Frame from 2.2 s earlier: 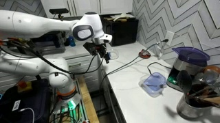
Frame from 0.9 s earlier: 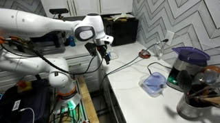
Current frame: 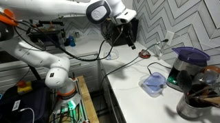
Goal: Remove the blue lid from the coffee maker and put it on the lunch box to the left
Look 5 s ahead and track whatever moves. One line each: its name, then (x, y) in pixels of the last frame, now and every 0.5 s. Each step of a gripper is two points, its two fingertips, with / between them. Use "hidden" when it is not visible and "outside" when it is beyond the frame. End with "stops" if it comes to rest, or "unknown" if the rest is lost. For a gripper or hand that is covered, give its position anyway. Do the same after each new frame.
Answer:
gripper: (135, 49)/(134, 41) (153, 46)/(156, 37) (156, 46)/(159, 37) (161, 45)/(164, 36) (180, 47)/(180, 40) (189, 56)/(187, 47) (189, 57)/(187, 48) (185, 61)/(186, 54) (188, 61)/(189, 55) (191, 60)/(191, 57) (192, 60)/(191, 58)

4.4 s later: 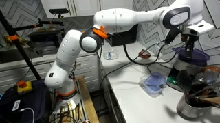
purple-blue plastic lid: (191, 54) (191, 54) (193, 55) (196, 56) (196, 32) (165, 20) (142, 22) (135, 27) (127, 32) (120, 37) (114, 41)
gripper: (190, 61)/(190, 56) (192, 60)/(192, 58) (191, 61)/(190, 59) (195, 62)/(195, 62) (203, 35)/(203, 34) (169, 25)/(169, 25) (144, 29)/(144, 28) (129, 39)/(128, 39) (129, 39)/(129, 38) (121, 41)/(121, 41) (112, 44)/(113, 43)

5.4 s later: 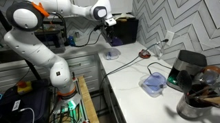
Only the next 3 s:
purple-blue plastic lid: (113, 41) (112, 45) (111, 49) (111, 52) stops
gripper: (112, 44)/(112, 43) (108, 49)/(109, 49) (106, 52)/(106, 51) (107, 52)/(108, 52) (110, 53)/(110, 53) (110, 54)/(111, 53) (109, 52)/(112, 51)

